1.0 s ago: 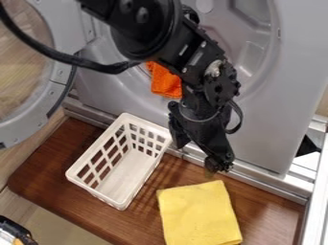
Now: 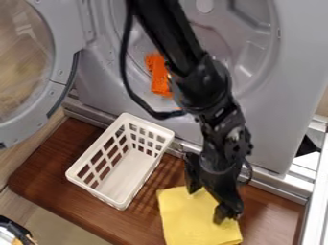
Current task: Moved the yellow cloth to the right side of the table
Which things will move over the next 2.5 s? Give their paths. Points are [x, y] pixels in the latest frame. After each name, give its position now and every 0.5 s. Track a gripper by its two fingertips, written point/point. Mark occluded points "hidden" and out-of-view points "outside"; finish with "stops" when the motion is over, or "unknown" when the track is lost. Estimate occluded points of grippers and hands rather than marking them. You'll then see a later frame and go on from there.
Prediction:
yellow cloth: [198, 215] [198, 216] [210, 216] [227, 217] [238, 219] [249, 222]
black robot gripper: [191, 193]/[217, 222] [185, 206]/[211, 235] [195, 209]/[220, 235] [215, 205]/[241, 233] [231, 201]/[257, 233] [247, 198]/[273, 232]

